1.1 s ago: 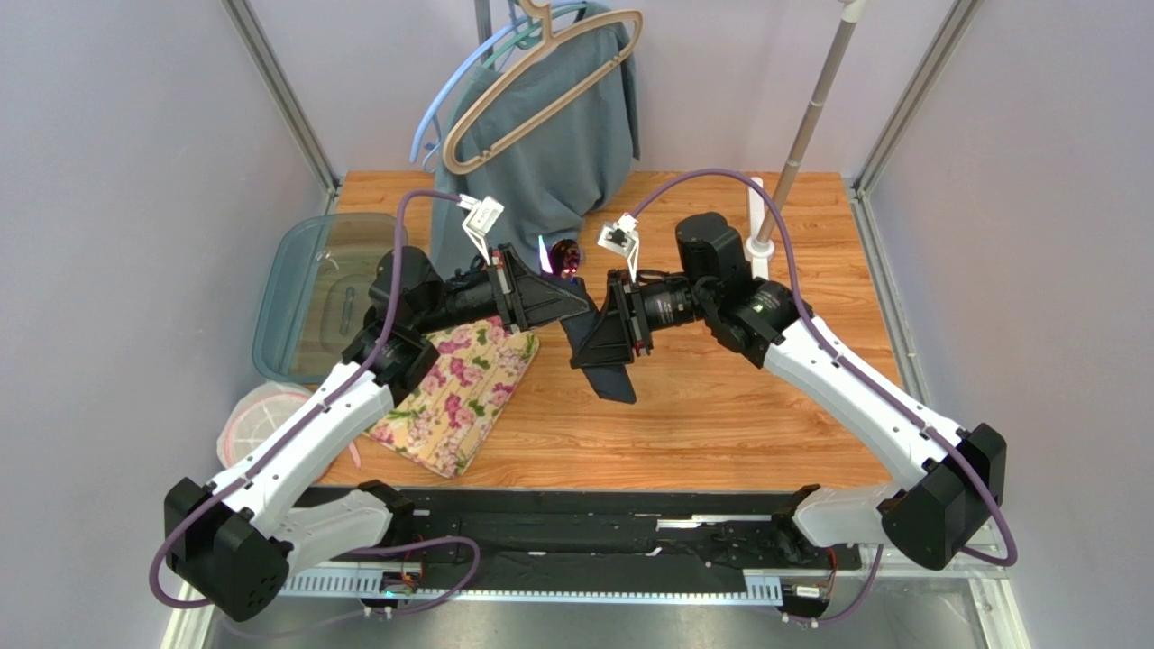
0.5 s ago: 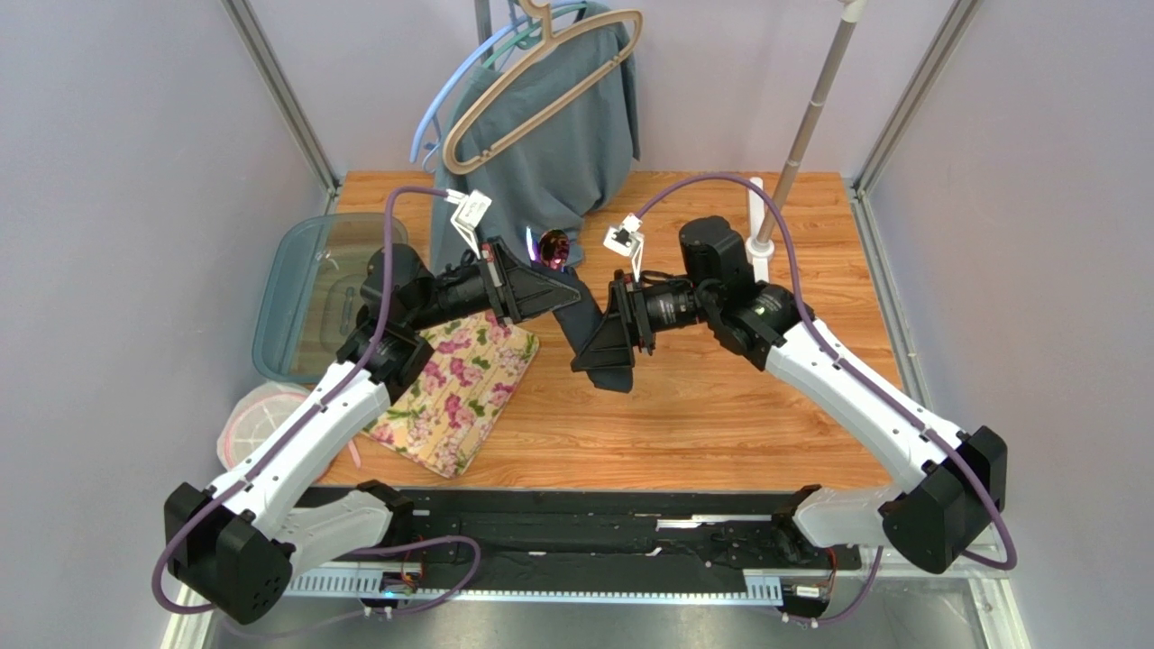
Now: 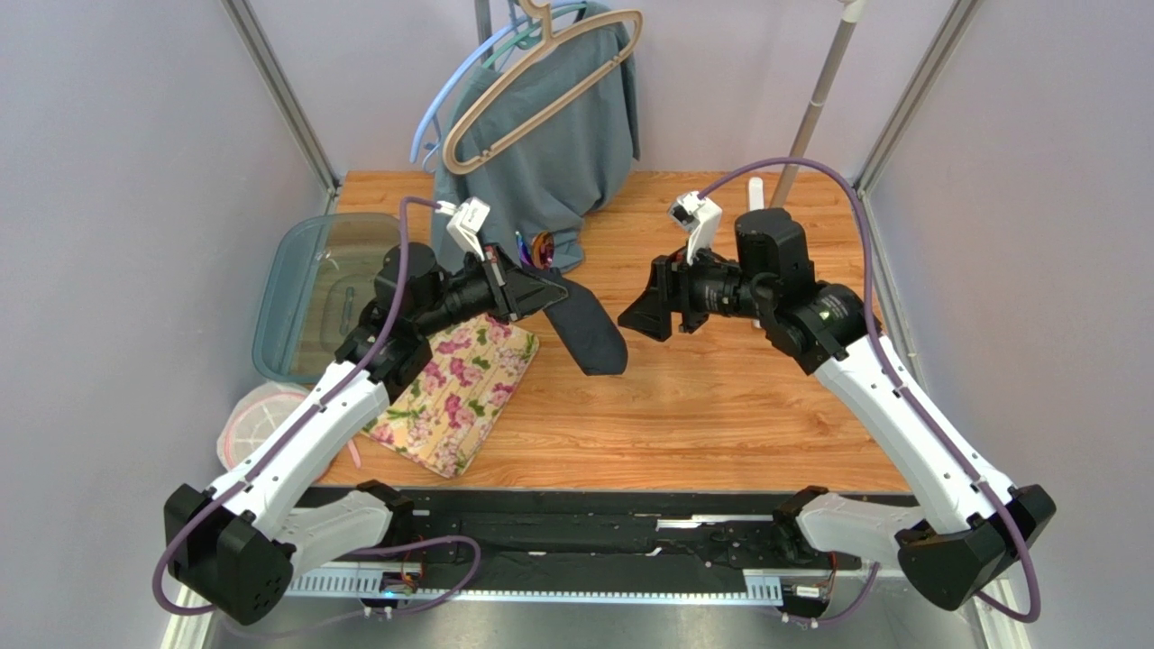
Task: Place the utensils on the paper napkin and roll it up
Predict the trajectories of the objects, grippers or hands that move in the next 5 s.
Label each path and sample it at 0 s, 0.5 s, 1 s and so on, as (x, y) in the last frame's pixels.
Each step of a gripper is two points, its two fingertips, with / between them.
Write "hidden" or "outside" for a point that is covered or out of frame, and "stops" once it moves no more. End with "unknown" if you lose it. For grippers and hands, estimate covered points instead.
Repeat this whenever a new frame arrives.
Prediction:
dark napkin roll with utensils: (577, 315) (576, 312) (575, 310) (576, 313) (577, 317) (572, 307) (566, 283) (562, 264) (560, 257) (556, 259) (521, 270)
robot's right gripper: (620, 319)/(642, 304) (591, 338)/(604, 326) (578, 344)/(591, 331) (578, 353)/(588, 336) (578, 352)/(581, 346) (578, 346)/(578, 346) (568, 319)/(568, 319) (563, 302)/(563, 301) (561, 297)/(561, 297) (561, 299)/(561, 298) (561, 322)/(566, 300)

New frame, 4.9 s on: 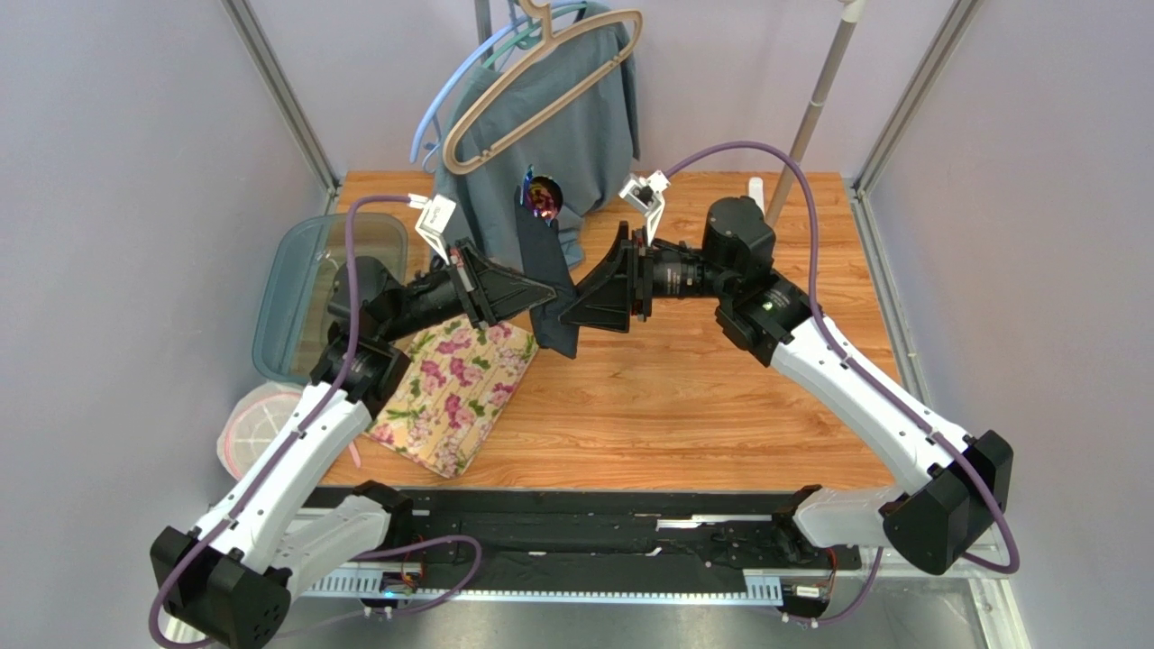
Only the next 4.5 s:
dark napkin roll with utensils: (546, 269) (444, 276) (357, 258) (339, 272) (357, 292) (374, 302) stops
robot's left gripper: (552, 287)/(552, 287) (448, 293)/(448, 293) (358, 276)/(358, 276) (336, 286)/(336, 286) (356, 304)/(356, 304) (375, 313)/(375, 313) (376, 317)/(378, 315) (360, 317)/(372, 311) (326, 294)/(362, 289) (363, 246)/(415, 258)
robot's right gripper: (560, 315)/(563, 298) (576, 329)/(587, 301) (582, 339)/(594, 312) (583, 343)/(597, 318) (584, 349)/(599, 328) (584, 350)/(600, 330) (584, 349)/(600, 330) (584, 349)/(600, 331) (589, 348)/(606, 326) (668, 302)/(707, 291)

